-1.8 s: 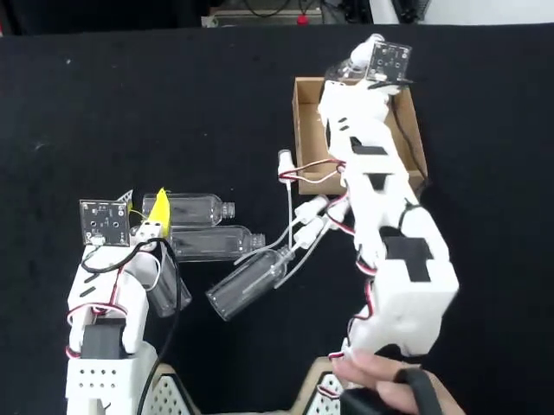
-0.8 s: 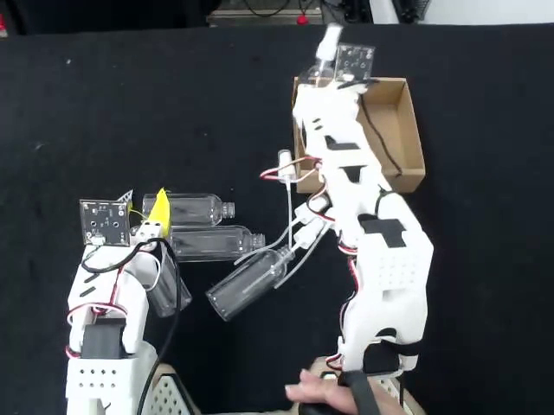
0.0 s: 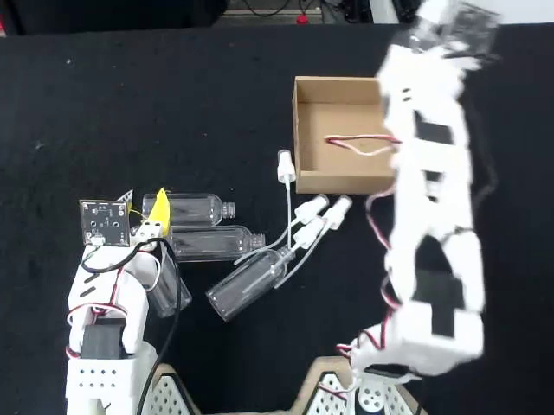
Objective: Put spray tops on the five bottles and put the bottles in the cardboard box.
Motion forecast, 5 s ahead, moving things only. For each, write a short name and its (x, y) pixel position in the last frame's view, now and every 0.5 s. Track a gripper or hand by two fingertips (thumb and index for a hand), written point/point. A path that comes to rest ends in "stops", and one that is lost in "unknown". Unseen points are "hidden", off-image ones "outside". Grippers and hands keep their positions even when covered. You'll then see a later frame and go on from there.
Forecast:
clear plastic bottle: (414, 54) hidden hidden (446, 227) hidden hidden hidden (424, 261) stops
white spray top with tube: (431, 19) (462, 92) (460, 81) (458, 70) (457, 67) (458, 67) (458, 67) (458, 67) (458, 67) (458, 67) (440, 92)
left gripper: (132, 190)/(163, 188) (132, 190)/(163, 188) (132, 190)/(163, 188) (132, 190)/(163, 188) (133, 192)/(163, 189) (133, 194)/(163, 191) (133, 194)/(163, 192) (133, 194)/(163, 192) (117, 212)/(146, 209) (107, 255)/(128, 256) (114, 275)/(136, 278)
right gripper: (398, 35)/(435, 41) (440, 107)/(476, 118) (433, 151)/(471, 162) (427, 195)/(467, 207) (419, 219)/(457, 230) (409, 237)/(446, 246) (409, 229)/(448, 238) (348, 251)/(381, 247) (350, 278)/(376, 275) stops
human hand: outside outside outside outside outside outside outside outside outside (497, 164)/(502, 131) (452, 121)/(448, 94)

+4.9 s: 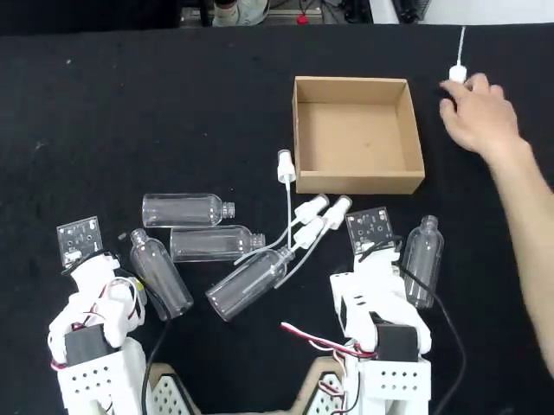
white spray top with tube: (459, 67) (367, 189) (315, 296) (320, 303) (324, 307) stops
right gripper: (350, 278)/(376, 275) (350, 278)/(376, 275) (350, 278)/(376, 275) (344, 281)/(370, 276) (349, 274)/(376, 269) (376, 251)/(408, 247) (423, 224)/(463, 226) (419, 234)/(459, 237) (413, 246)/(453, 253) (426, 230)/(465, 240) (440, 213)/(477, 227)
human hand: (444, 102)/(441, 83) (486, 197)/(476, 140) outside outside outside outside outside outside outside outside outside

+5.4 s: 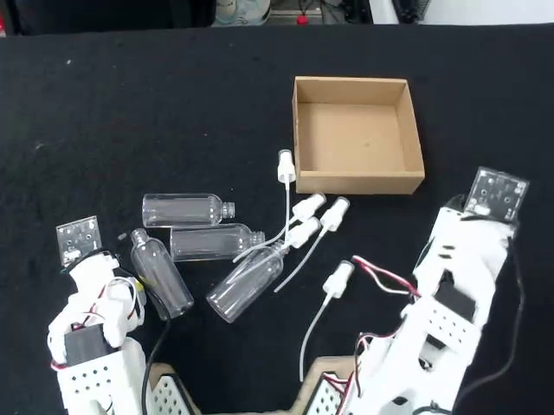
left gripper: (119, 278)/(141, 283) (119, 278)/(141, 283) (119, 278)/(141, 283) (119, 278)/(141, 283) (119, 278)/(141, 283) (119, 278)/(141, 283) (117, 271)/(139, 275) (102, 234)/(131, 234) (107, 205)/(144, 204) (234, 236)/(261, 251) (315, 256)/(332, 278)
right gripper: (450, 201)/(486, 216) (444, 210)/(480, 225) (439, 219)/(474, 233) (433, 228)/(467, 242) (434, 229)/(468, 243) (437, 233)/(472, 245) (435, 229)/(471, 240) (430, 214)/(471, 221) (426, 203)/(473, 207) (463, 225)/(503, 239) (496, 242)/(530, 266)

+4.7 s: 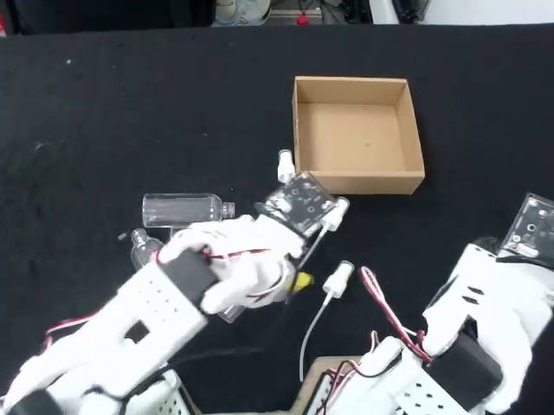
clear plastic bottle: hidden hidden hidden hidden hidden hidden hidden (357, 215) (286, 202) (280, 205) (274, 208)
white spray top with tube: (324, 307) (324, 307) (328, 306) (330, 306) (322, 302) (283, 290) (223, 252) (160, 197) (150, 160) (192, 137) (235, 115)
left gripper: (296, 258)/(313, 279) (328, 254)/(345, 277) (336, 264)/(355, 285) (341, 268)/(361, 286) (340, 268)/(356, 280) (314, 255)/(328, 267) (249, 212)/(268, 224) (154, 161)/(184, 164) (130, 125)/(166, 124) (168, 104)/(212, 106) (206, 82)/(258, 88)
right gripper: (486, 238)/(523, 259) (502, 246)/(535, 270) (502, 246)/(535, 270) (502, 246)/(535, 270) (502, 246)/(535, 270) (500, 245)/(533, 269) (462, 233)/(500, 248) (328, 199)/(374, 187) (256, 193)/(297, 170) (250, 199)/(289, 173) (244, 204)/(280, 177)

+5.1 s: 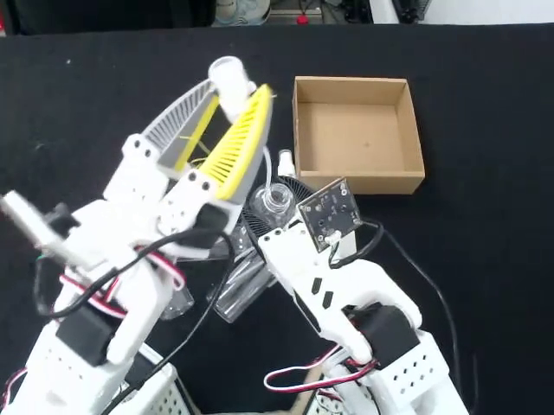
white spray top with tube: (243, 111) (267, 106) (276, 106) (266, 109) (255, 132) (257, 152) (268, 167) (275, 185) (277, 196) stops
left gripper: (214, 78)/(267, 85) (247, 71)/(292, 80) (257, 71)/(301, 81) (246, 75)/(289, 84) (235, 102)/(276, 112) (239, 121)/(278, 135) (256, 139)/(293, 155) (251, 140)/(290, 156) (241, 141)/(282, 157) (246, 155)/(287, 176) (249, 166)/(291, 190)

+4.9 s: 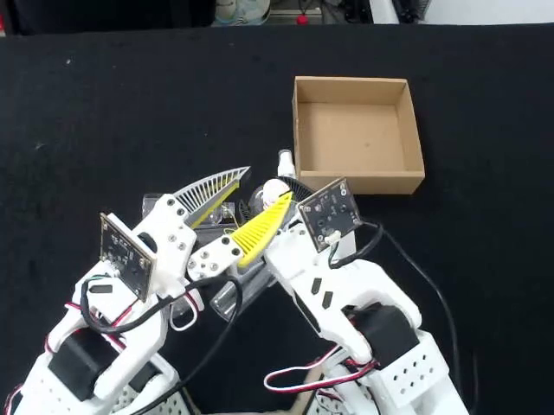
clear plastic bottle: (273, 208) (273, 208) (273, 208) (273, 208) (274, 210) (276, 213) (276, 211) (310, 196) (343, 143) (350, 116) (341, 112)
white spray top with tube: (275, 195) (273, 189) (271, 185) (272, 186) (268, 184) (261, 180) (262, 175) (309, 159) (348, 111) (356, 85) (346, 80)
left gripper: (250, 167)/(292, 191) (245, 165)/(287, 188) (244, 163)/(286, 185) (255, 161)/(295, 183) (255, 156)/(295, 177) (245, 150)/(286, 170) (244, 139)/(286, 161) (158, 136)/(205, 146) (138, 178)/(177, 179) (142, 201)/(177, 199) (149, 204)/(182, 202)
right gripper: (242, 205)/(279, 177) (242, 205)/(279, 177) (242, 205)/(279, 177) (242, 205)/(279, 177) (242, 205)/(279, 177) (242, 207)/(279, 180) (242, 207)/(279, 180) (279, 178)/(325, 162) (315, 118)/(364, 110) (325, 89)/(372, 85) (319, 84)/(362, 82)

